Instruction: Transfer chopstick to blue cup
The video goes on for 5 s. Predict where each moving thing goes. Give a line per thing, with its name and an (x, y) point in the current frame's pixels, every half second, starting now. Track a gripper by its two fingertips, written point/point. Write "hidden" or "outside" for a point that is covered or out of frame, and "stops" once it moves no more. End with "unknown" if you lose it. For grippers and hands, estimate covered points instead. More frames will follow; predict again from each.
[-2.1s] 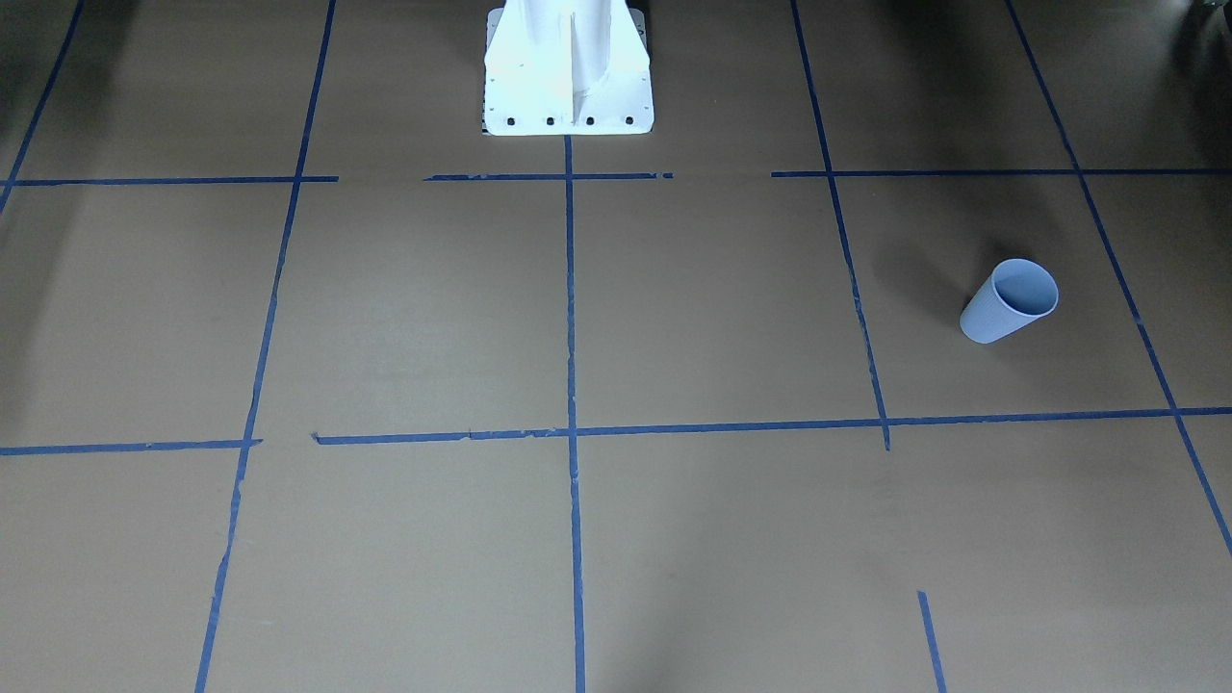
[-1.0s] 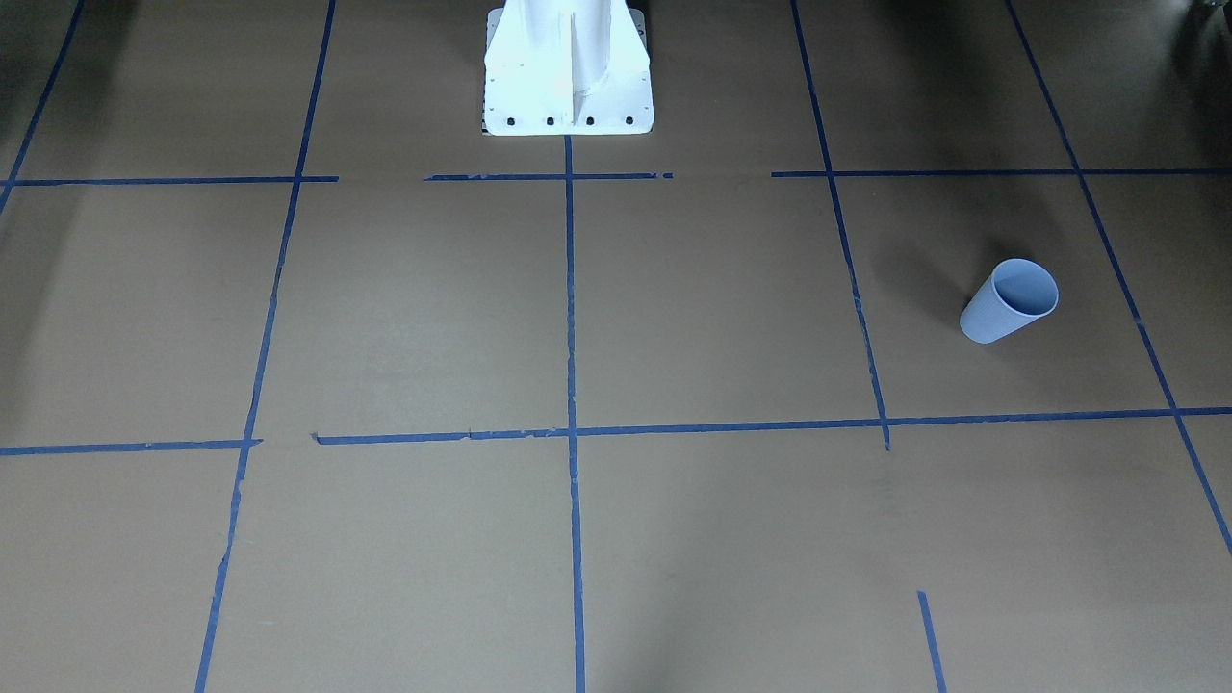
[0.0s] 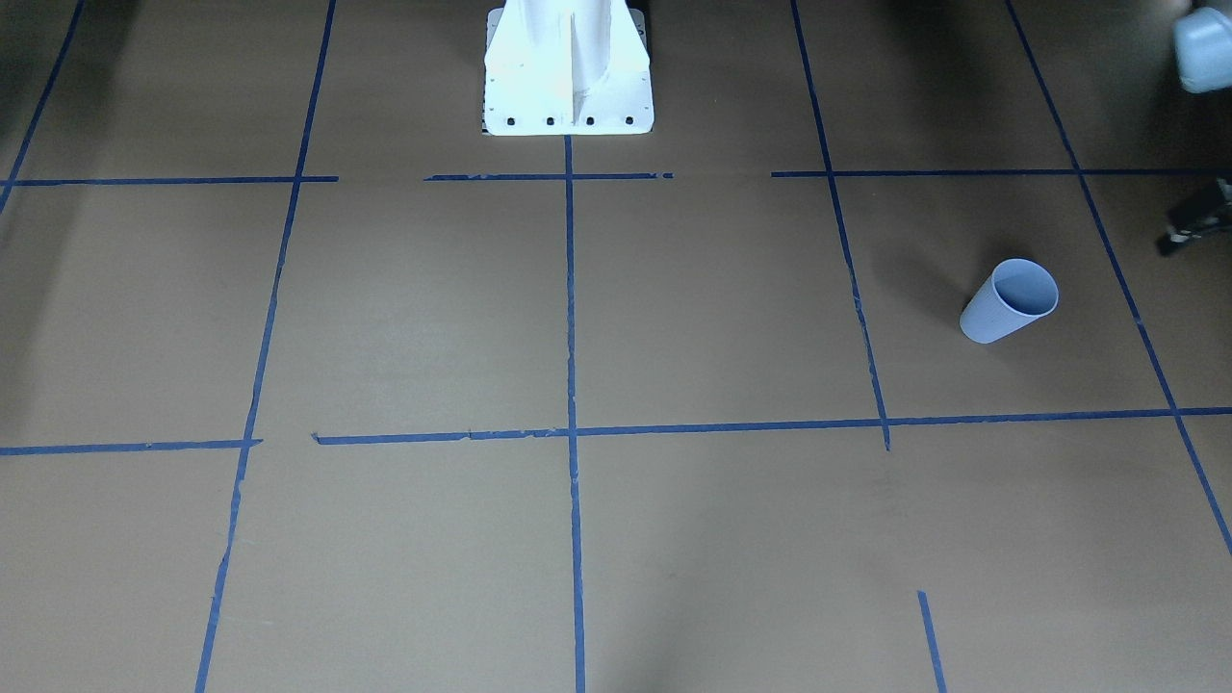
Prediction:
blue cup: (1009, 302) (1009, 302) (1009, 302) (1009, 302) (1009, 302) (991, 297) (926, 279) (860, 261) (786, 260) (703, 275) (620, 291)
robot's left gripper: outside/(1163, 251) (1128, 263)/(1061, 260) (1097, 281)/(1034, 280) (1085, 294)/(1023, 293) (1073, 295)/(1015, 294) (1054, 296)/(1015, 296) (1032, 290)/(1029, 290) (986, 260)/(983, 260) (732, 254)/(728, 254) (616, 293)/(613, 293) (610, 293)/(607, 293)

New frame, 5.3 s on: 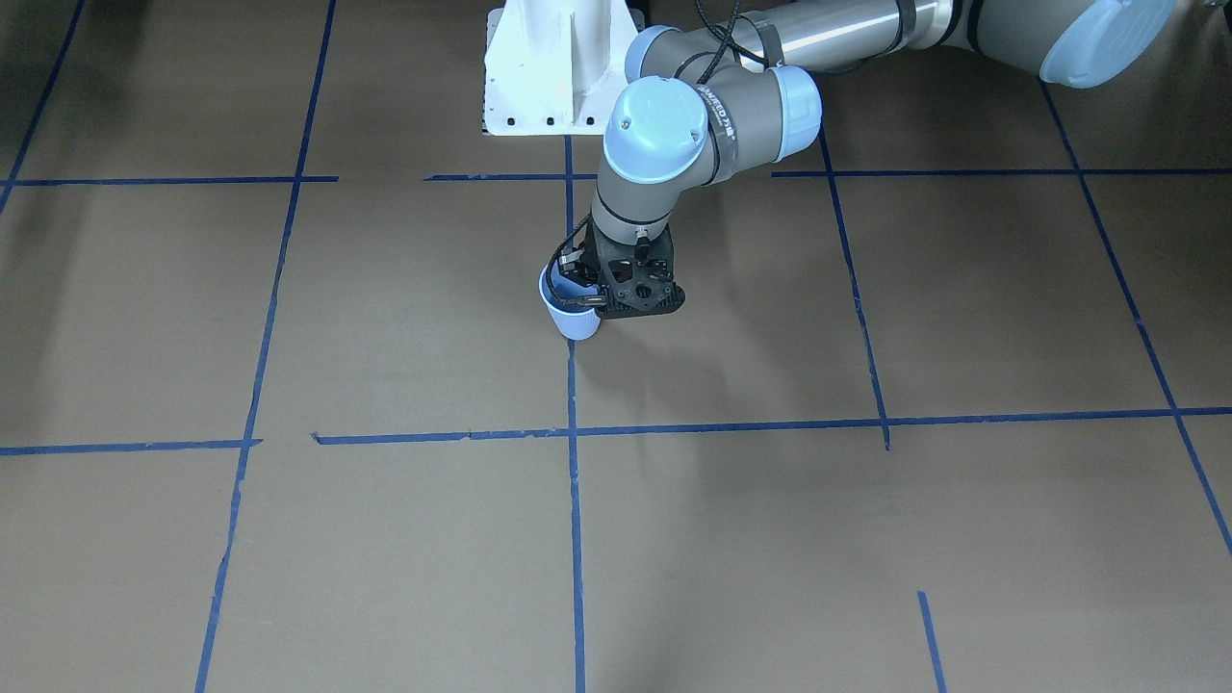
robot's left gripper: (608, 289)/(604, 290) (628, 291)/(596, 293) (688, 266)/(617, 271) (793, 232)/(717, 229) (839, 234)/(761, 230) (835, 230)/(758, 227) (824, 227)/(748, 225) (814, 222)/(739, 220) (815, 215)/(739, 211) stops

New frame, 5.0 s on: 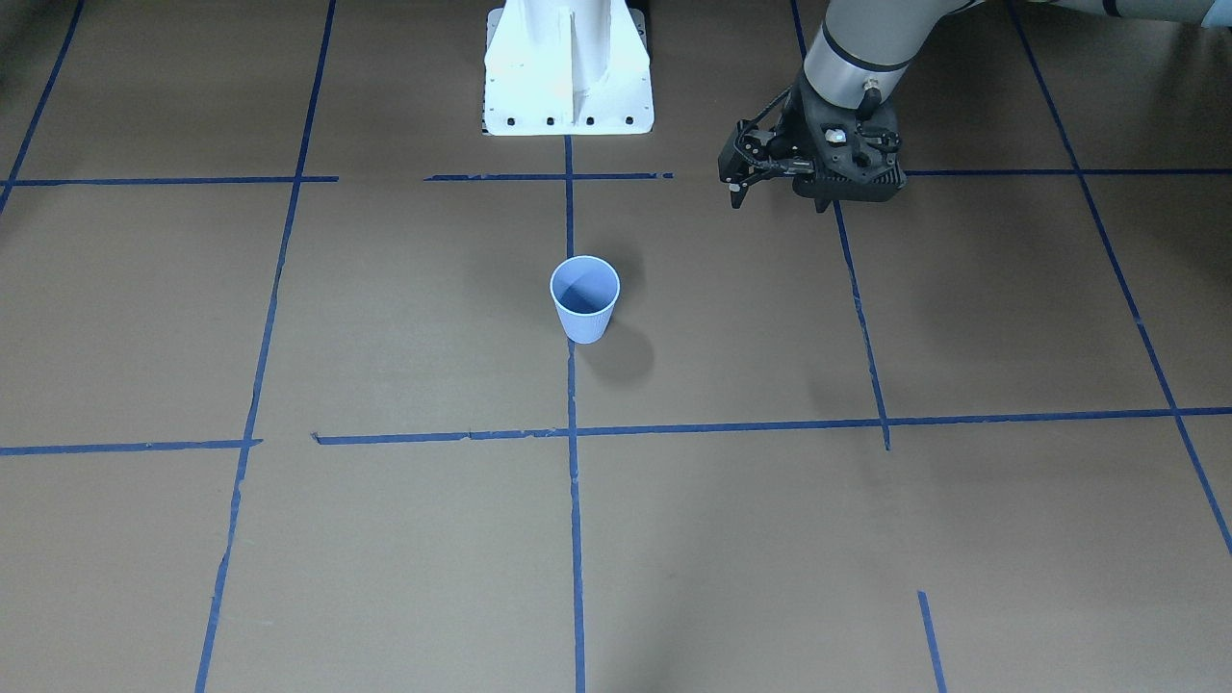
pink chopstick: hidden hidden hidden hidden hidden hidden hidden hidden (222, 251) (360, 232) (497, 213)
robot's left gripper: (814, 208)/(738, 203) (814, 206)/(737, 201) (813, 202)/(736, 198) (812, 202)/(735, 198) (811, 199)/(735, 195) (844, 195)/(768, 189) (1005, 222)/(922, 215) (1198, 242)/(1112, 231) outside outside outside
robot's right gripper: outside outside outside outside outside outside outside outside (280, 153)/(272, 153) (462, 124)/(454, 123) (563, 141)/(556, 139)

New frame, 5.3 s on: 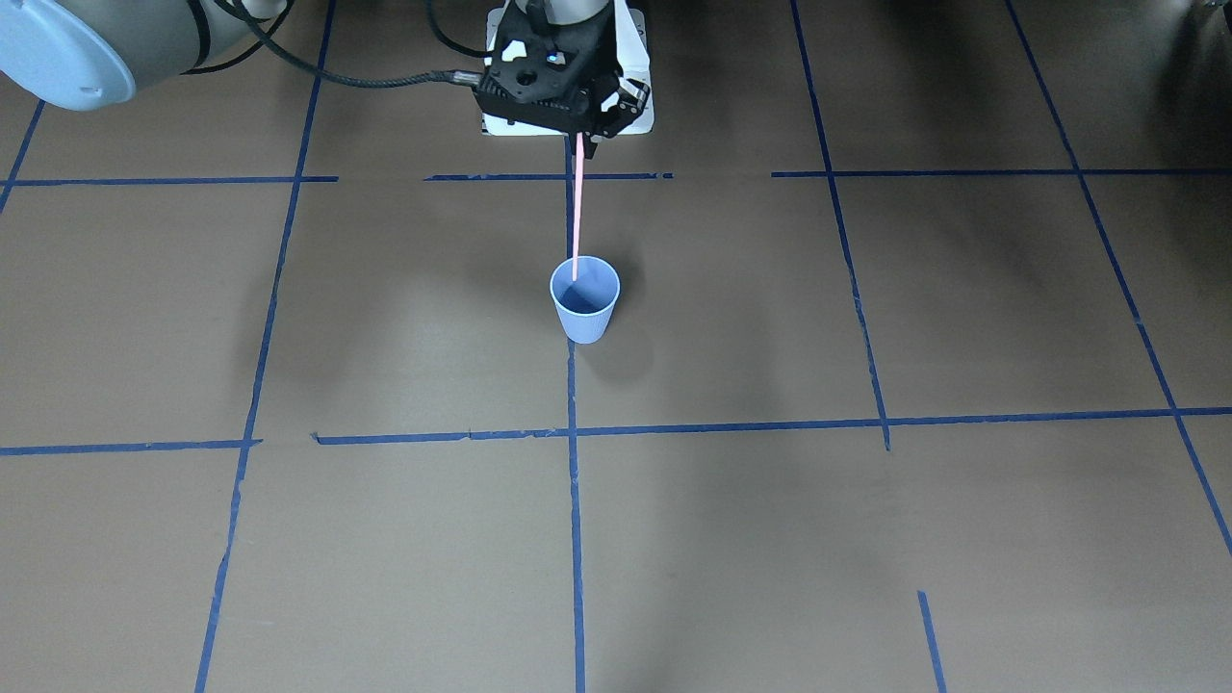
pink chopstick: (578, 202) (582, 219) (586, 237) (589, 250) stops
robot's right gripper: (591, 152)/(583, 151) (607, 177)/(600, 175) (604, 190)/(590, 187) (626, 191)/(554, 172) (462, 207)/(381, 194) (250, 255)/(155, 251) (45, 272)/outside outside outside outside outside

